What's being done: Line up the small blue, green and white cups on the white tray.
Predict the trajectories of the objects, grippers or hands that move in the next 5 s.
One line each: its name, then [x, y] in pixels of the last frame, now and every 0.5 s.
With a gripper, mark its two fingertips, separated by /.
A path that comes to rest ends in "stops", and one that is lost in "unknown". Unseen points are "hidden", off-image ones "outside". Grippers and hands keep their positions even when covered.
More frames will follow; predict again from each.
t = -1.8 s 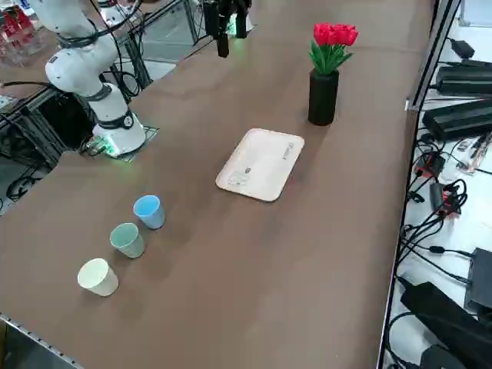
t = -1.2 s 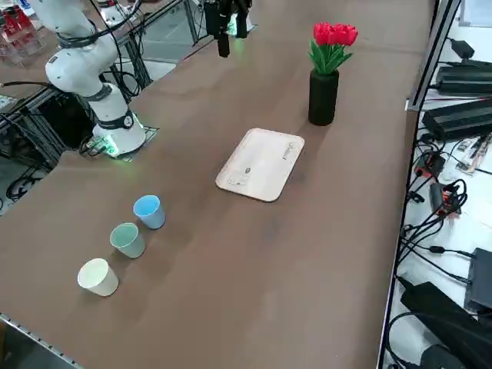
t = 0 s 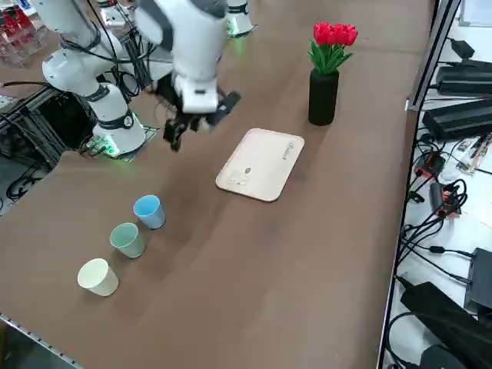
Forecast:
small blue cup: [150, 211] [150, 211] [150, 211] [150, 211] [150, 211] [151, 210] [177, 183] [211, 146] [240, 127] [263, 125] [272, 129]
gripper: [175, 147]/[195, 128] [151, 187]/[172, 166] [148, 199]/[169, 180] [148, 207]/[168, 188] [152, 208]/[162, 198] [158, 203]/[158, 203] [170, 187]/[171, 186] [210, 139]/[210, 138] [249, 117]/[249, 116] [272, 118]/[272, 118] [277, 124]/[278, 124]

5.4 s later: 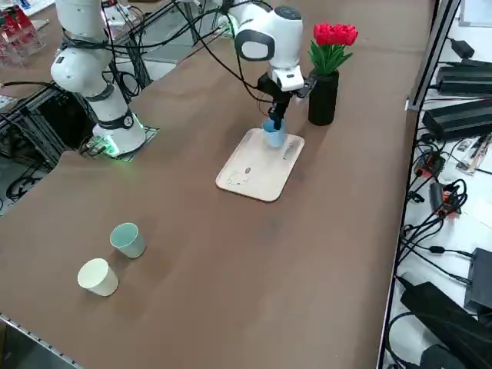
gripper: [278, 127]/[279, 127] [279, 129]/[281, 127] [278, 120]/[289, 108] [251, 99]/[270, 87] [214, 119]/[245, 115] [160, 183]/[195, 188] [129, 222]/[161, 231] [124, 229]/[154, 237] [118, 236]/[145, 244] [129, 241]/[142, 244] [136, 241]/[136, 241]

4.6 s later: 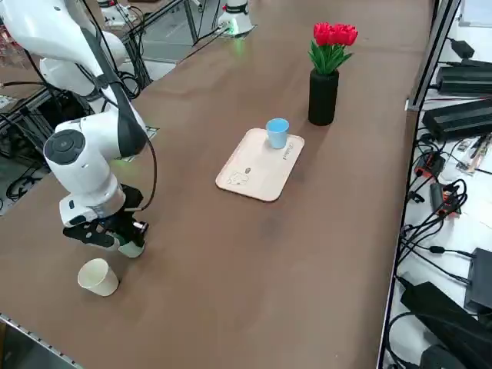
small green cup: [128, 240] [128, 229] [162, 208] [207, 183] [253, 158] [264, 152] stops
gripper: [132, 242]/[140, 244] [136, 236]/[137, 236] [177, 188]/[178, 188] [246, 142]/[247, 142] [276, 148]/[277, 148] [275, 151]/[276, 151] [273, 156]/[274, 156] [273, 155]/[274, 155] [273, 154]/[276, 154] [263, 140]/[284, 145] [203, 153]/[234, 166]

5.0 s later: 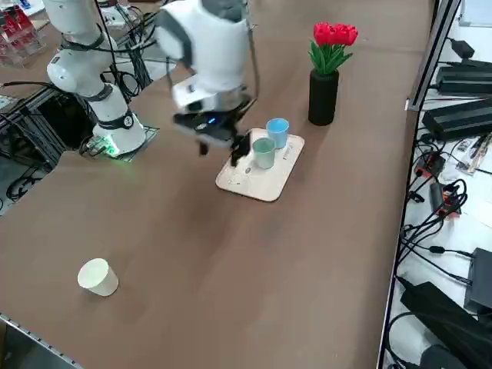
small white cup: [98, 278] [98, 278] [98, 278] [98, 278] [98, 278] [107, 266] [125, 243] [143, 221] [171, 196] [208, 171] [224, 169]
gripper: [203, 153]/[234, 166] [111, 216]/[146, 228] [82, 251]/[115, 263] [86, 265]/[117, 276] [87, 270]/[116, 280] [102, 275]/[121, 282] [114, 279]/[115, 279] [132, 248]/[133, 248] [200, 180]/[201, 180] [220, 169]/[221, 169] [232, 162]/[233, 162]

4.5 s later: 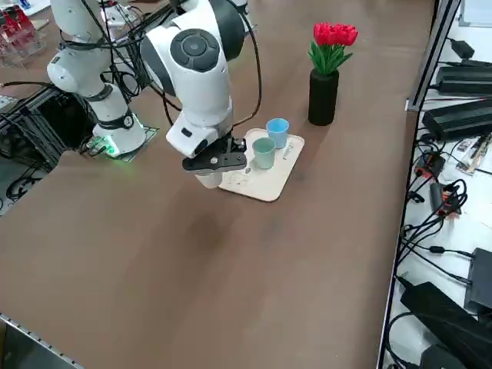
small white cup: [208, 171] [224, 169] [240, 167] [257, 165] [252, 171] stops
gripper: [220, 169]/[221, 169] [232, 162]/[233, 162] [264, 155]/[265, 155] [269, 167]/[270, 167] [263, 172]/[264, 173] [260, 176]/[261, 176] [258, 174]/[264, 175] [252, 159]/[278, 164] [241, 111]/[274, 112] [228, 78]/[263, 69] [230, 60]/[264, 48]

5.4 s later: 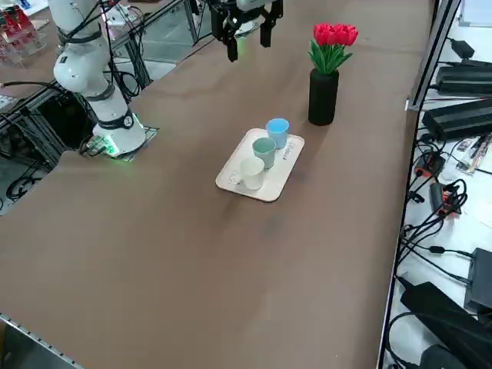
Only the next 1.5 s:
gripper: [231, 59]/[265, 46] [235, 47]/[260, 28] [243, 46]/[261, 29] [241, 46]/[255, 29]

